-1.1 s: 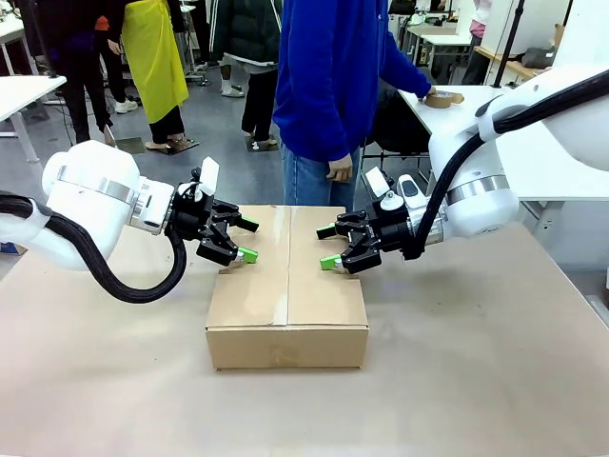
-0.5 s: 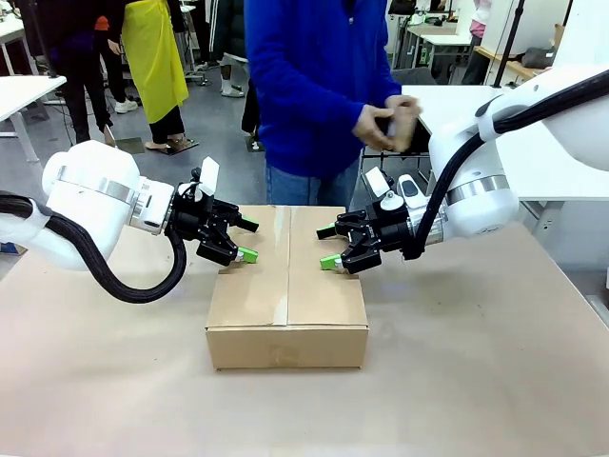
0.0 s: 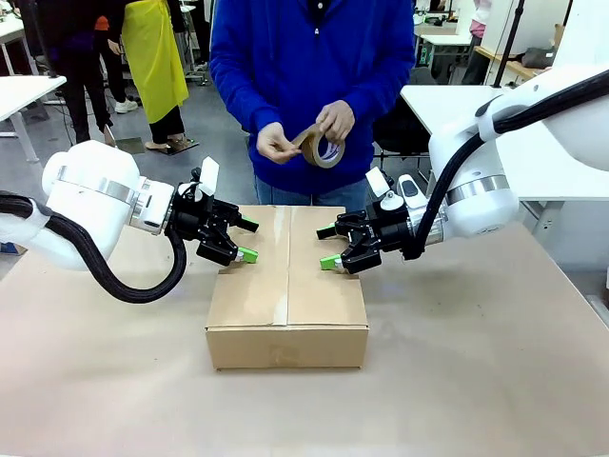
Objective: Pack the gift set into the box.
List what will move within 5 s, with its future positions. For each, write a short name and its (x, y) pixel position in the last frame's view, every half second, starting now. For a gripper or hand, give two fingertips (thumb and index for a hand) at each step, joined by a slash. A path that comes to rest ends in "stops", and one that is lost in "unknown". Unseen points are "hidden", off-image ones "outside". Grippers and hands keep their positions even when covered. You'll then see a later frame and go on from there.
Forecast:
brown packing tape roll: (324, 147) (332, 153) (312, 165) (299, 176) (298, 178) (297, 177) (297, 178) (296, 180) (297, 191) hidden hidden
hand on the left: (295, 148)/(300, 152) (310, 100)/(313, 107) (302, 258)/(303, 267) (297, 356)/(295, 367) (320, 344)/(296, 356) (324, 311)/(289, 362) (328, 272)/(297, 325) (331, 241)/(301, 287) (328, 231)/(302, 272) (322, 204)/(303, 248) (316, 189)/(305, 222)
hand on the right: (317, 122)/(321, 130) (329, 124)/(327, 148) (314, 149)/(317, 170) (302, 167)/(310, 185) (294, 170)/(308, 187) (291, 170)/(308, 188) (290, 170)/(307, 188) (293, 170)/(305, 190) (298, 187)/(306, 201) (299, 189)/(306, 202) (301, 192)/(305, 203)

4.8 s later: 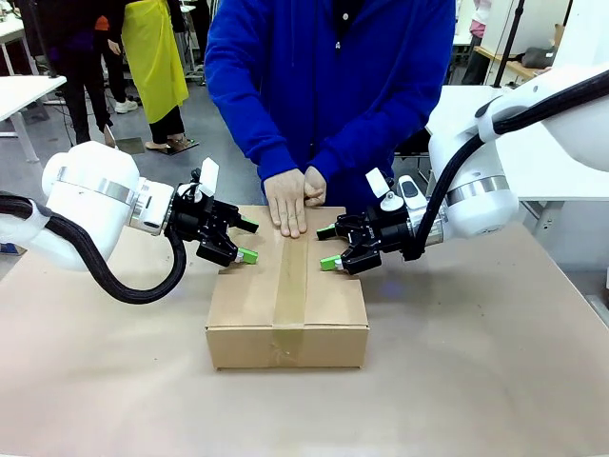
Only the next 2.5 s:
brown packing tape roll: hidden (305, 194) (350, 191) hidden hidden hidden
hand on the left: (319, 194)/(304, 231) (311, 181)/(307, 208) outside outside outside outside
hand on the right: (300, 191)/(304, 203) (304, 193)/(306, 203) (346, 190)/(344, 198) outside (372, 213)/(379, 218) (372, 214)/(379, 219)
robot's left gripper: (256, 260)/(258, 230) (256, 259)/(258, 229) (256, 259)/(258, 229) (256, 259)/(258, 229) (246, 228)/(252, 192) (122, 222)/(123, 183)
robot's right gripper: (317, 239)/(320, 264) (317, 239)/(320, 264) (317, 238)/(320, 264) (317, 238)/(320, 264) (332, 222)/(340, 247) (477, 196)/(482, 224)

